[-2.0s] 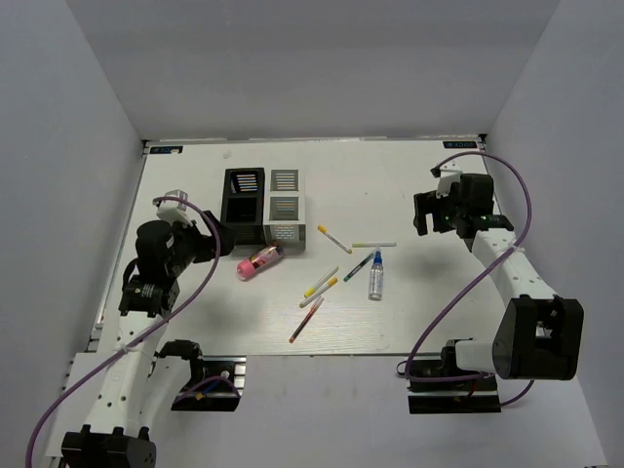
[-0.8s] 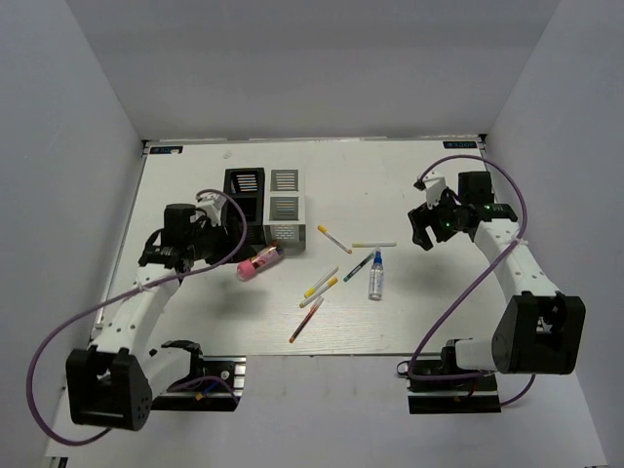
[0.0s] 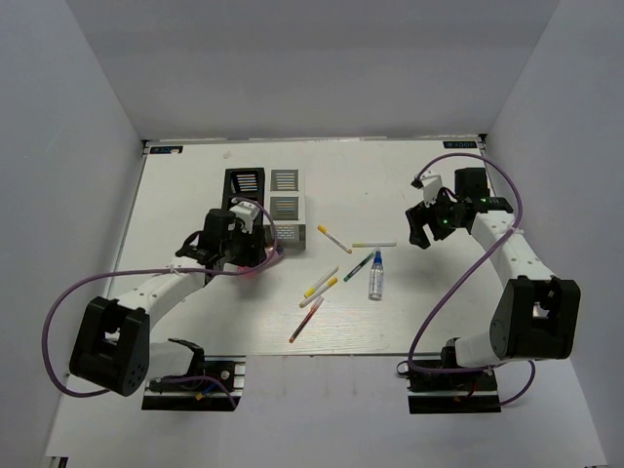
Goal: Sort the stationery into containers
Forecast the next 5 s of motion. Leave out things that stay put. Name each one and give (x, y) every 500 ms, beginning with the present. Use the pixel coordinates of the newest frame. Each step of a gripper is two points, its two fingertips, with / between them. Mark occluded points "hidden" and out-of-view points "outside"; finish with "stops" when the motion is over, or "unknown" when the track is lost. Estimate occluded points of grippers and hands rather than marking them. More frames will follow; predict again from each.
pink-capped tube of pencils: (259, 261) (263, 264) (267, 267) (284, 247) (296, 187) (292, 181) (290, 186) (289, 194) (289, 203) stops
robot's left gripper: (245, 250)/(266, 256) (256, 258)/(274, 266) (263, 263)/(276, 270) (278, 249)/(290, 258) (291, 191)/(306, 196) (285, 186)/(300, 188) (282, 190)/(297, 192) (277, 195)/(299, 198) (273, 187)/(298, 189) (260, 188)/(291, 193) (258, 265)/(286, 265)
robot's right gripper: (411, 240)/(431, 226) (411, 243)/(431, 228) (410, 244)/(430, 230) (409, 244)/(428, 230) (416, 238)/(416, 238) (415, 243)/(415, 243) (414, 243)/(415, 243) (414, 243)/(416, 242) (409, 247)/(418, 239) (390, 241)/(395, 225) (366, 238)/(369, 224)

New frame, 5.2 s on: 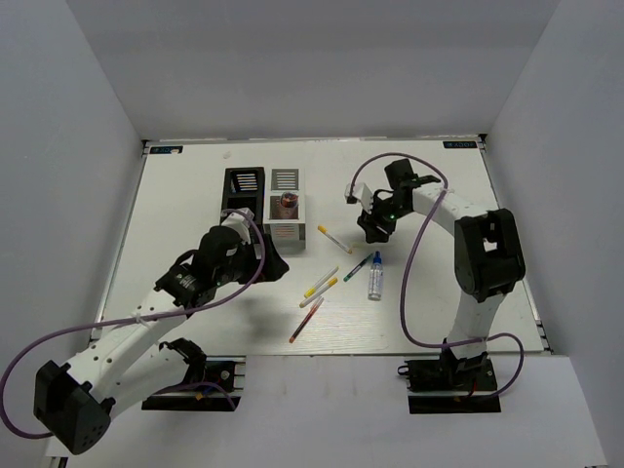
white marker with pale yellow cap: (374, 245) (374, 245) (377, 244) (375, 236) (329, 157) (278, 159) (279, 169) (280, 179) (281, 184) stops
clear spray bottle with blue cap: (376, 276) (376, 276) (376, 276) (381, 278) (388, 280) stops
robot's left gripper: (260, 268)/(287, 266) (261, 270)/(288, 268) (260, 272)/(287, 270) (262, 275)/(289, 274) (264, 283)/(290, 282) (264, 282)/(290, 282) (272, 274)/(297, 276) (291, 266)/(314, 272) (309, 264)/(323, 271) (321, 267)/(332, 274) (322, 270)/(332, 277)
robot's right gripper: (367, 242)/(370, 228) (362, 250)/(364, 238) (368, 243)/(369, 242) (367, 232)/(367, 231) (311, 150)/(311, 149) (270, 152)/(270, 151) (270, 170)/(270, 167) (296, 154)/(300, 143) (362, 184)/(371, 174) (383, 219)/(387, 215) (385, 228)/(389, 224)

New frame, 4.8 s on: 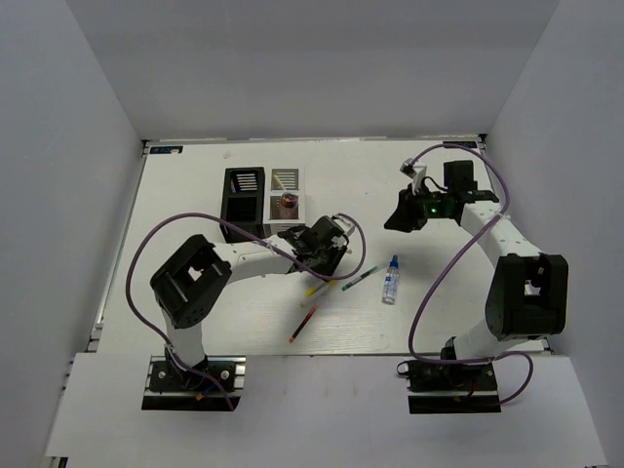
white marker with bright yellow cap: (321, 282) (321, 282) (346, 234) hidden hidden hidden hidden (280, 182) stops
white marker with orange cap: (334, 239) (334, 239) (334, 239) (334, 239) (334, 239) (334, 239) (334, 239) (334, 239) (335, 239) (337, 236) (325, 191)
robot's left gripper: (320, 267)/(331, 274) (327, 275)/(327, 276) (350, 228)/(351, 229) (322, 152)/(323, 153) (279, 144)/(280, 144) (272, 155)/(288, 153) (269, 164)/(301, 166) (253, 245)/(282, 248) (253, 269)/(280, 269) (254, 272)/(281, 271) (275, 285)/(297, 288)
robot's right gripper: (384, 225)/(388, 222) (385, 232)/(389, 228) (386, 235)/(389, 233) (387, 239)/(389, 237) (387, 243)/(390, 240) (385, 241)/(390, 235) (355, 231)/(364, 220) (328, 234)/(342, 218) (329, 235)/(339, 226) (335, 233)/(336, 232) (347, 225)/(347, 225)

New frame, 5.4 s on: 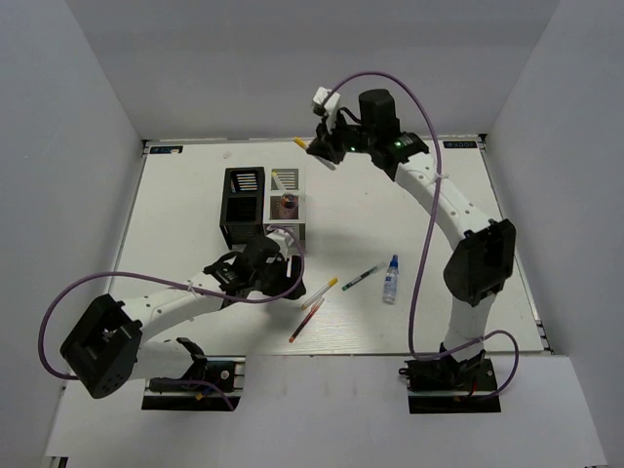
white marker with orange cap: (315, 153) (275, 164) (279, 181) (281, 183) (281, 183) (281, 183) (281, 183) hidden hidden hidden hidden
white marker with golden yellow cap: (319, 292) (319, 292) (319, 292) (319, 292) (319, 292) (326, 281) hidden hidden hidden hidden hidden
robot's left gripper: (284, 285)/(305, 290) (280, 285)/(302, 289) (283, 281)/(307, 287) (310, 275)/(324, 282) (324, 281)/(336, 289) (328, 280)/(331, 282) (350, 197)/(352, 198) (296, 132)/(299, 131) (279, 142)/(282, 141) (274, 161)/(288, 159) (266, 142)/(295, 139)
robot's right gripper: (307, 149)/(307, 149) (268, 161)/(268, 161) (274, 173)/(278, 160) (342, 160)/(355, 144) (376, 224)/(388, 217) (377, 231)/(396, 219) (388, 239)/(388, 239) (387, 247)/(387, 247) (382, 256)/(391, 248) (380, 256)/(390, 244) (382, 268)/(383, 246)

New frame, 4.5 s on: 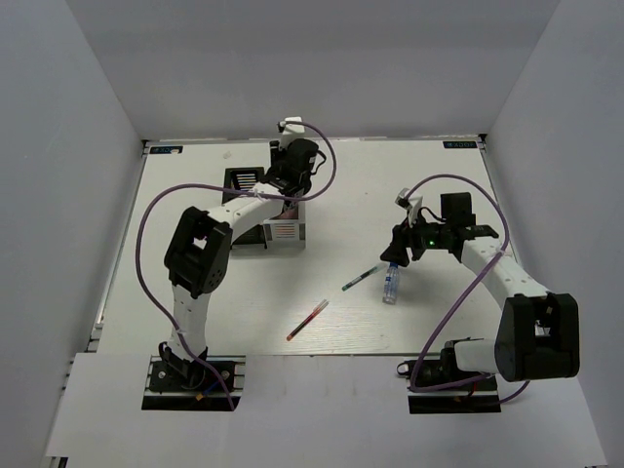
green pen: (363, 277) (363, 277) (363, 277) (363, 277) (357, 257) (345, 214) (290, 173) (244, 161) (235, 168) (237, 182) (237, 183)
robot's left gripper: (274, 160)/(287, 158) (267, 144)/(295, 141) (253, 218)/(283, 218) (259, 269)/(289, 267) (250, 281)/(280, 278) (247, 294)/(276, 290) (249, 298)/(278, 294) (248, 300)/(276, 295) (245, 304)/(274, 297) (255, 296)/(284, 292) (297, 295)/(312, 300)
robot's right gripper: (380, 256)/(390, 244) (382, 266)/(384, 244) (374, 280)/(365, 258) (359, 286)/(350, 270) (353, 280)/(351, 277) (337, 234)/(337, 233) (284, 160)/(284, 159) (230, 158)/(230, 157) (227, 157)/(227, 156) (236, 165)/(237, 157) (357, 137)/(363, 131)

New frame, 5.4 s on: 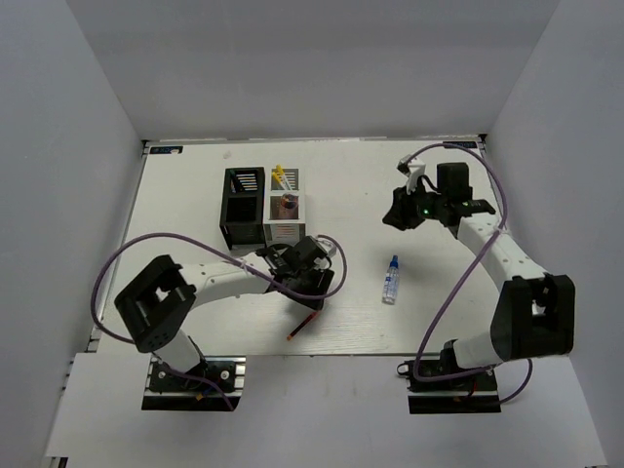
red pen: (307, 320) (307, 320) (309, 319) (327, 292) hidden hidden hidden hidden hidden (241, 180) (241, 180)
robot's left gripper: (304, 298)/(322, 307) (319, 304)/(328, 310) (321, 304)/(323, 306) (325, 198)/(329, 199) (252, 144)/(255, 143) (223, 139)/(226, 138) (230, 144)/(233, 143) (227, 156)/(246, 149) (207, 173)/(241, 165) (221, 250)/(251, 247) (216, 263)/(246, 258)
robot's right gripper: (383, 219)/(388, 214) (388, 222)/(394, 218) (383, 238)/(401, 225) (384, 248)/(403, 235) (389, 254)/(394, 249) (388, 261)/(395, 255) (386, 263)/(397, 253) (386, 266)/(397, 257) (395, 268)/(413, 263) (388, 281)/(405, 280) (384, 281)/(394, 281)

